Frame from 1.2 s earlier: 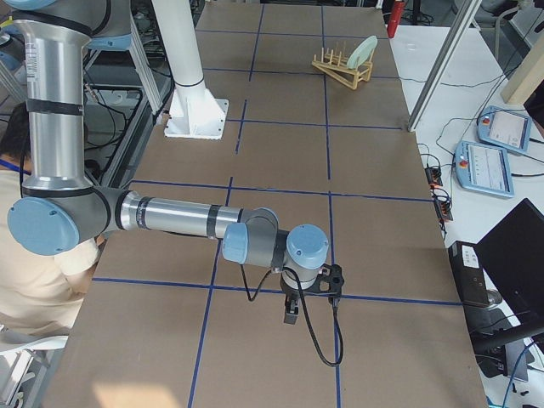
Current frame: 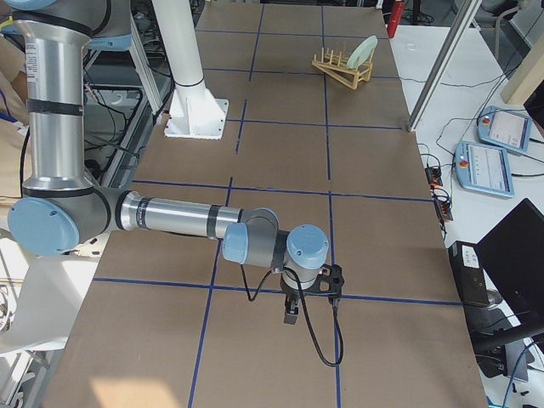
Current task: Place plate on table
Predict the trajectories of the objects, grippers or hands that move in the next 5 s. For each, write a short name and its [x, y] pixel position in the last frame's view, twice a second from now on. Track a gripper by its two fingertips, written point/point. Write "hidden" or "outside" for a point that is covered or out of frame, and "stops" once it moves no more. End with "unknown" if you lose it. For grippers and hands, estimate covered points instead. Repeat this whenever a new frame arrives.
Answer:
pale green plate: [362, 53] [362, 53] [362, 53] [362, 53] [362, 53] [362, 53] [362, 53] [364, 42] [366, 28] [356, 31] [338, 44]
right gripper: outside outside [345, 11]/[347, 8] [349, 19]/[354, 14] [356, 32]/[368, 23] [362, 41]/[376, 31] [365, 40]/[377, 34] [370, 28]/[379, 24] [375, 13]/[380, 10] [368, 20]/[370, 17] [352, 40]/[353, 36]

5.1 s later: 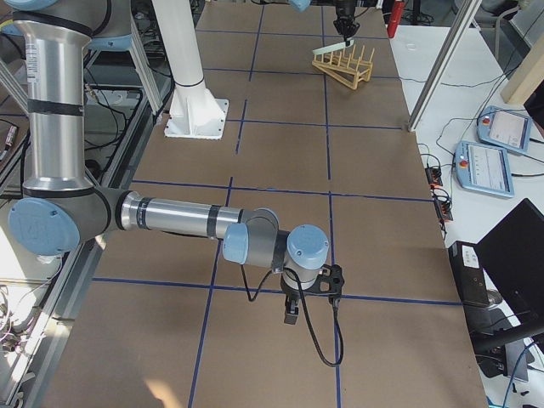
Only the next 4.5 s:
pale green plate: [333, 48] [304, 70] [289, 86] [286, 90] stops
right gripper: [348, 46]/[348, 42] [315, 78]/[317, 74] [297, 98]/[298, 94] [304, 91]/[304, 87] [315, 78]/[316, 75] outside outside outside outside outside

